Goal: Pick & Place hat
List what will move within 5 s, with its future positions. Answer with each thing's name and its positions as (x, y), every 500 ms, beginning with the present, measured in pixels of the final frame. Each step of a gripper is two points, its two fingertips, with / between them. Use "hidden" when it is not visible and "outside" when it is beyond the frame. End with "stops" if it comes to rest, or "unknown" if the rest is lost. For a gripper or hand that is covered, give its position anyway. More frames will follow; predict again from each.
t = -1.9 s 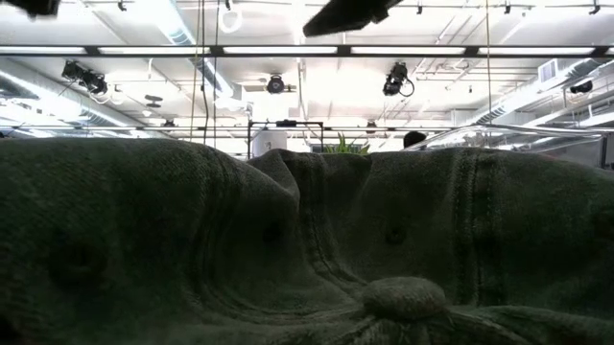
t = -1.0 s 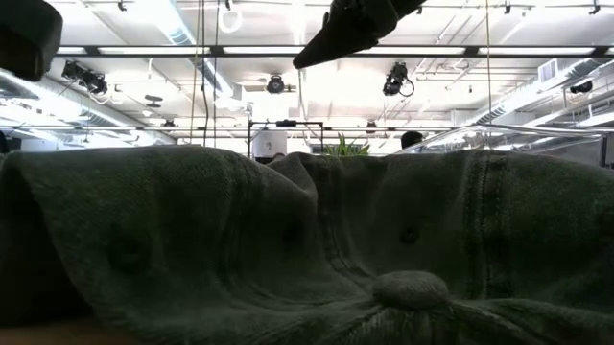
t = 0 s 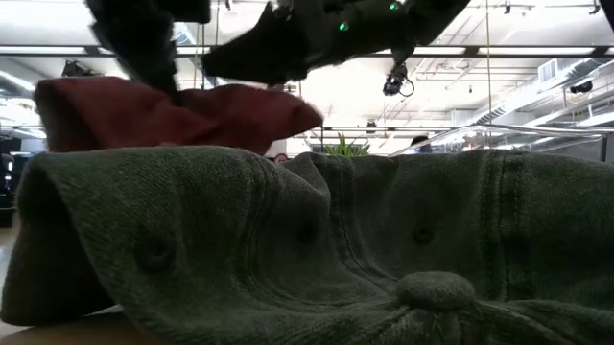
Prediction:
red baseball cap: (175, 127) (228, 137) (238, 131) (287, 136) (418, 83) (474, 114) (475, 147) (464, 161) (470, 170) (470, 171) (467, 181)
clear plastic bin: (499, 185) (499, 185) (499, 185) (499, 185) (499, 185) (489, 184) (487, 183) (469, 183) (464, 183) stops
robot's left gripper: (179, 106)/(179, 106) (215, 106)/(215, 106) (213, 108)/(213, 108) (211, 111)/(210, 104) (213, 114)/(213, 107) (217, 114)/(219, 109) (224, 121)/(228, 117) (225, 123)/(228, 119) (223, 124)/(226, 121) stops
robot's right gripper: (210, 58)/(212, 67) (223, 123)/(226, 121) (231, 126)/(231, 125) (256, 139)/(256, 138) (376, 33)/(376, 33) (439, 123)/(438, 123) (426, 118)/(425, 118) (425, 174)/(424, 174) (426, 143)/(424, 143) (480, 97)/(474, 104) (473, 172)/(473, 173)

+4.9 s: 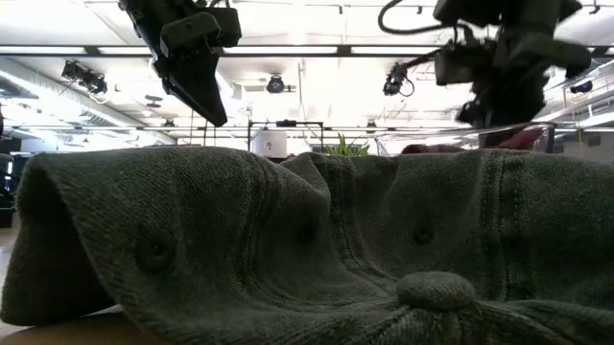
green baseball cap: (324, 245) (324, 245) (324, 245) (324, 245) (324, 245) (304, 225) (252, 176) (200, 126) (217, 146) (246, 173) (256, 174)
red baseball cap: (468, 178) (463, 191) (460, 187) stops
blue plastic bin: hidden hidden hidden hidden hidden hidden hidden (224, 204) (240, 205) (258, 205) (263, 205)
robot's left gripper: (221, 125)/(224, 122) (221, 125)/(224, 122) (241, 85)/(241, 70) outside (345, 112)/(334, 75) (318, 200)/(318, 199) (280, 73)/(280, 71) (214, 69)/(213, 70) (228, 139)/(227, 140) (259, 158)/(258, 159) (278, 147)/(276, 151)
robot's right gripper: (484, 162)/(484, 162) (475, 201)/(475, 201) (449, 116)/(448, 118) (418, 81)/(413, 91) (411, 69)/(403, 79) (403, 73)/(396, 80) (404, 74)/(397, 82) (395, 66)/(389, 74) (336, 62)/(336, 66) (310, 122)/(310, 122) (303, 156)/(303, 156)

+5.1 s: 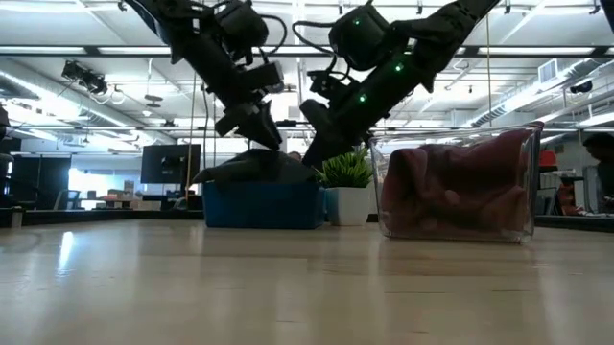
green baseball cap: (257, 173) (257, 173) (262, 173) (263, 174) (263, 175) (273, 178) (283, 178) (273, 178) (275, 179) (287, 179) (294, 179)
blue plastic bin: (264, 205) (264, 205) (273, 205) (276, 205) (277, 205) (289, 205) (302, 205) (293, 205) (296, 205) (308, 205) (316, 205)
small plant in white pot: (347, 181) (347, 181) (351, 181) (353, 181) (354, 181) (361, 181) (370, 181) (371, 181) (374, 181) (379, 181) (382, 181)
robot's left gripper: (281, 142)/(279, 147) (231, 148)/(235, 150) (249, 167)/(249, 167) (257, 166)/(257, 166) (209, 150)/(209, 150) (233, 191)/(233, 191) (263, 159)/(263, 159) (200, 180)/(200, 180) (220, 192)/(220, 192) (258, 165)/(258, 165) (244, 140)/(244, 140)
robot's right gripper: (304, 160)/(304, 160) (308, 164)/(308, 164) (310, 170)/(310, 170) (304, 193)/(304, 193) (312, 161)/(312, 161) (308, 167)/(308, 167) (309, 198)/(309, 198) (304, 198)/(304, 198) (283, 182)/(283, 182) (288, 185)/(288, 185) (276, 152)/(279, 152)

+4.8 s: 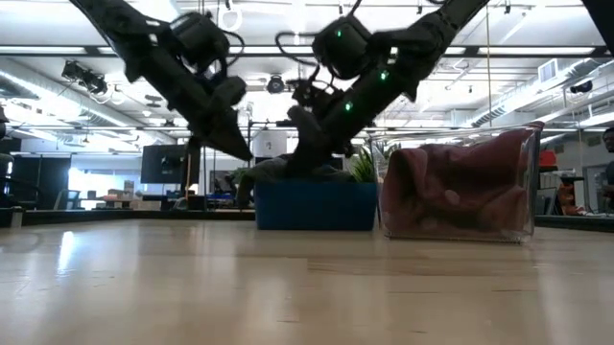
green baseball cap: (294, 179) (294, 178) (293, 180) (294, 182) (308, 169) (318, 170) (326, 177) (338, 179) stops
blue plastic bin: (316, 205) (316, 205) (316, 205) (316, 205) (316, 205) (326, 206) (340, 206) (351, 206) stops
small plant in white pot: (382, 181) (382, 181) (382, 181) (382, 181) (382, 181) (389, 181) (397, 181) (404, 181) stops
robot's left gripper: (252, 159)/(252, 159) (218, 141)/(218, 141) (219, 142)/(219, 142) (217, 144)/(217, 144) (208, 150)/(208, 150) (226, 136)/(226, 135) (260, 127)/(260, 127) (271, 139)/(271, 139) (267, 113)/(267, 113) (272, 161)/(272, 161) (325, 168)/(325, 168)
robot's right gripper: (285, 174)/(285, 174) (261, 130)/(263, 125) (269, 154)/(268, 144) (271, 188)/(271, 181) (277, 146)/(277, 145) (306, 157)/(306, 157) (313, 171)/(313, 171) (326, 180)/(327, 174) (342, 136)/(345, 128) (386, 165)/(386, 164) (367, 177)/(367, 177)

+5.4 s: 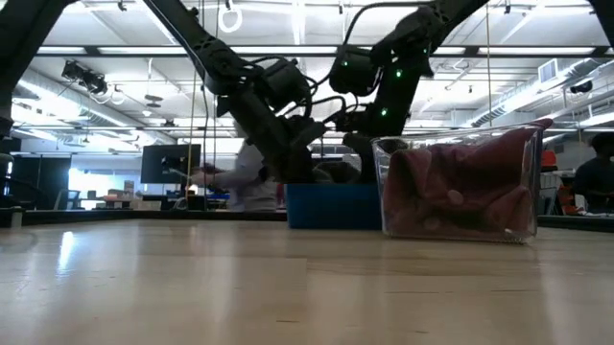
robot's left gripper: (318, 198)/(318, 198) (303, 173)/(303, 173) (314, 146)/(314, 146) (311, 199)/(311, 199) (295, 144)/(295, 144) (226, 57)/(226, 57) (159, 30)/(159, 30) (150, 13)/(150, 13) (158, 40)/(158, 40) (169, 101)/(169, 101) (170, 103)/(170, 103)
robot's right gripper: (365, 191)/(365, 191) (368, 187)/(368, 187) (372, 128)/(372, 128) (384, 98)/(385, 98) (426, 106)/(426, 107) (467, 59)/(467, 60) (484, 16)/(482, 18) (502, 28)/(500, 30) (498, 63)/(496, 65) (485, 76)/(484, 77) (485, 75)/(484, 77)

